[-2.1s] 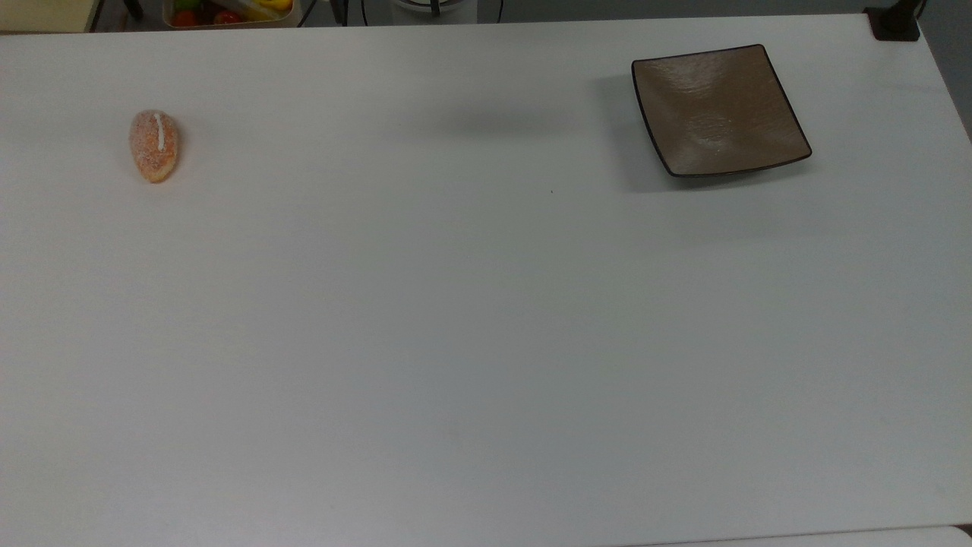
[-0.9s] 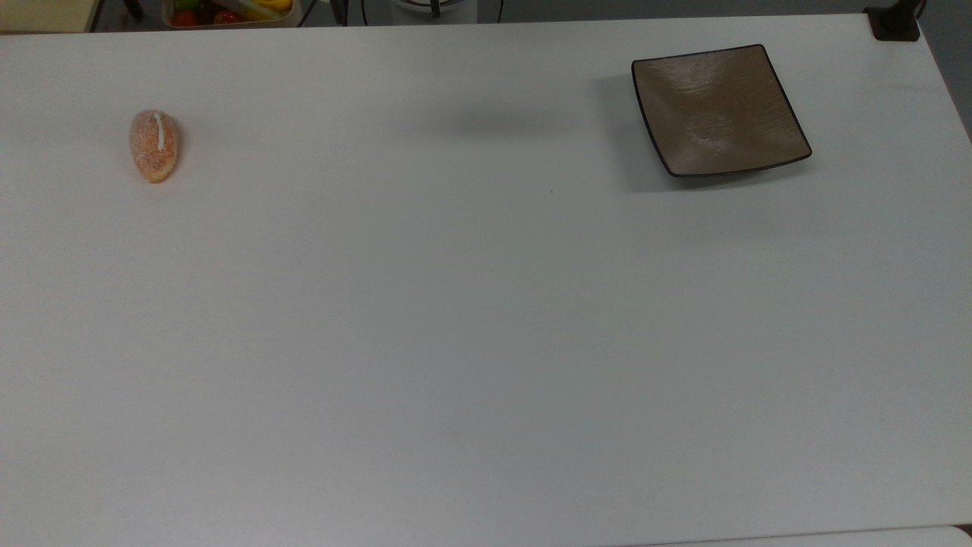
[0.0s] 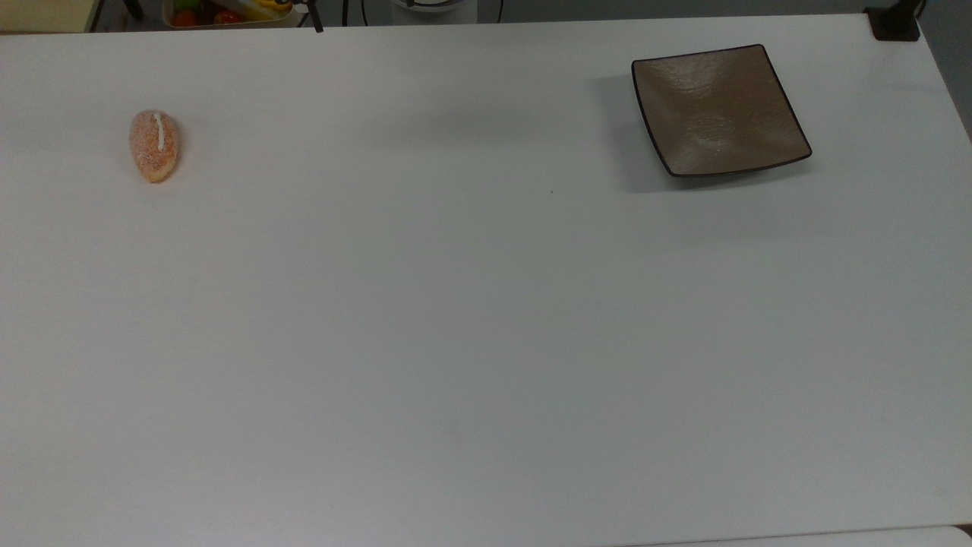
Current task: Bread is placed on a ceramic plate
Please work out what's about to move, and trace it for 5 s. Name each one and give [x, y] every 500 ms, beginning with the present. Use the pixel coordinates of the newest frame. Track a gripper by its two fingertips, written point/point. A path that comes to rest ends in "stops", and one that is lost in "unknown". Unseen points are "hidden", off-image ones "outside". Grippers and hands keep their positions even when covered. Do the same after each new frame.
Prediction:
oval bread roll: [155, 146] [155, 146] [155, 146] [155, 146] [155, 146] [155, 146] [155, 146] [155, 145] [156, 143] [156, 134] [164, 70]
gripper: [328, 45]/[406, 20] [270, 36]/[349, 17] [175, 50]/[253, 37] [129, 97]/[199, 88] [139, 143]/[204, 136] [142, 158]/[204, 152] [149, 168]/[209, 161] [153, 170]/[209, 163] [171, 170]/[196, 167] [174, 162]/[189, 160] [178, 104]/[193, 102]

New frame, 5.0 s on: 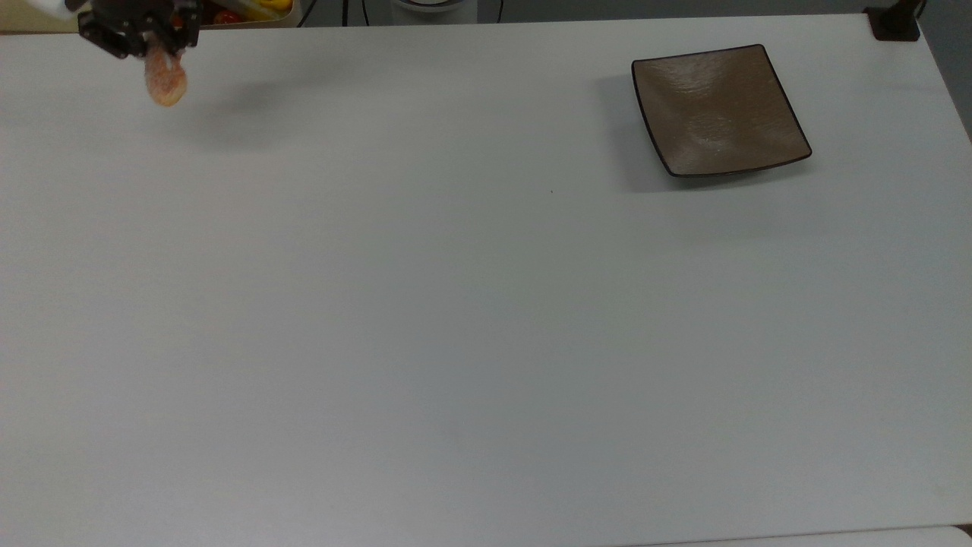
oval bread roll: [164, 67] [227, 4] [380, 3] [534, 12] [655, 48] [717, 93] [730, 107] stops
gripper: [181, 100]/[195, 97] [235, 31]/[250, 27] [369, 23]/[384, 18] [515, 20]/[529, 15] [641, 51]/[655, 46] [714, 103]/[727, 100] [722, 112]/[733, 109] [725, 121]/[738, 117] [704, 125]/[755, 112] [709, 117]/[766, 103] [675, 45]/[742, 34]

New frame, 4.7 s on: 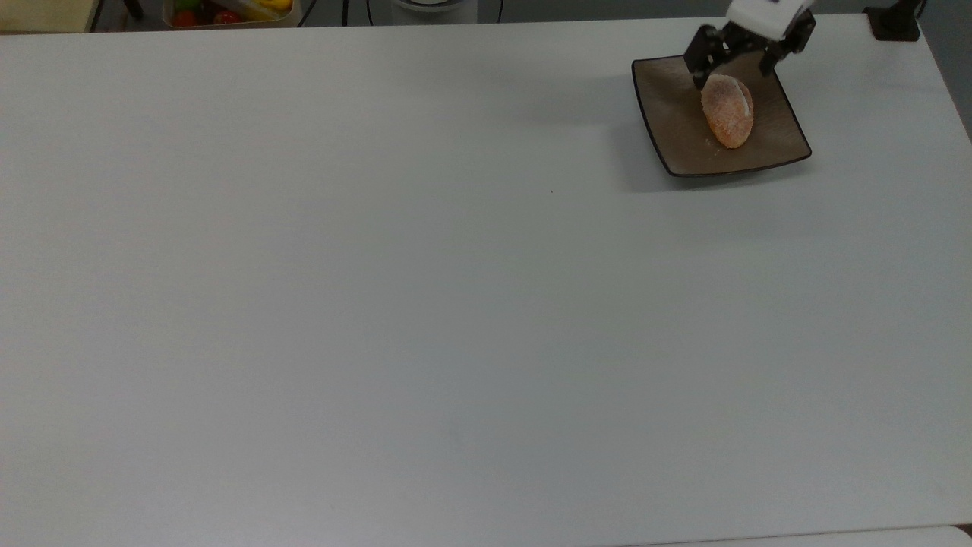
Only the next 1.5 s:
gripper: [703, 89]/[763, 76] [628, 6]/[701, 2] outside outside

